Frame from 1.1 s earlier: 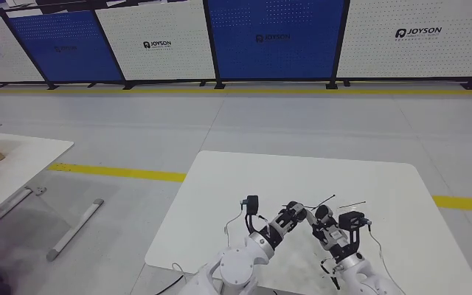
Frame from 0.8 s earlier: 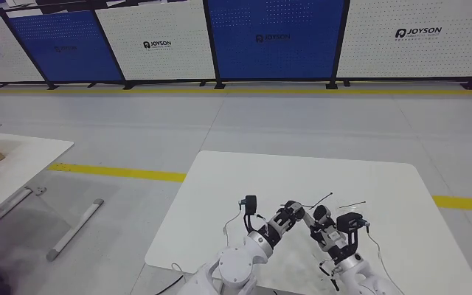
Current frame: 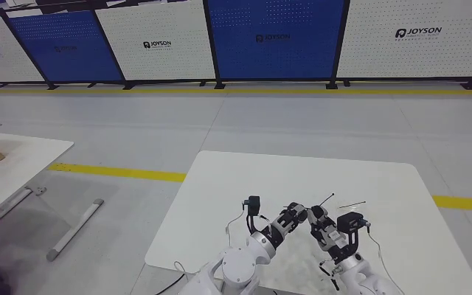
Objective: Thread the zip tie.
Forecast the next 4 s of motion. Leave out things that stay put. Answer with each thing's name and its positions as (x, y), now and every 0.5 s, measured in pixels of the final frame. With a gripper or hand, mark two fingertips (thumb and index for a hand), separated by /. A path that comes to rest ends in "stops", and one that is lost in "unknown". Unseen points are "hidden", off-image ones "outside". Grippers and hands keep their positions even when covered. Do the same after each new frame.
black zip tie: (299, 207) (298, 206) (298, 207) (298, 207) (299, 207) (296, 204) (293, 201) (289, 197) (273, 192)
black zip tie: (322, 202) (320, 204) (322, 204) (320, 205) (318, 206) (311, 208) (304, 207) (301, 203) (285, 198)
robot's left gripper: (303, 204)/(303, 204) (301, 203)/(301, 203) (302, 205)/(302, 204) (302, 205)/(302, 204) (304, 203)/(304, 203) (302, 200)/(302, 200) (299, 197)/(300, 197) (299, 197)/(299, 196) (277, 189)/(277, 189)
robot's right gripper: (305, 209)/(311, 207) (307, 208)/(310, 208) (303, 210)/(312, 207) (307, 209)/(307, 209) (306, 210)/(306, 210) (306, 211)/(306, 211) (306, 212)/(306, 212) (306, 210)/(307, 209) (357, 204)/(381, 204)

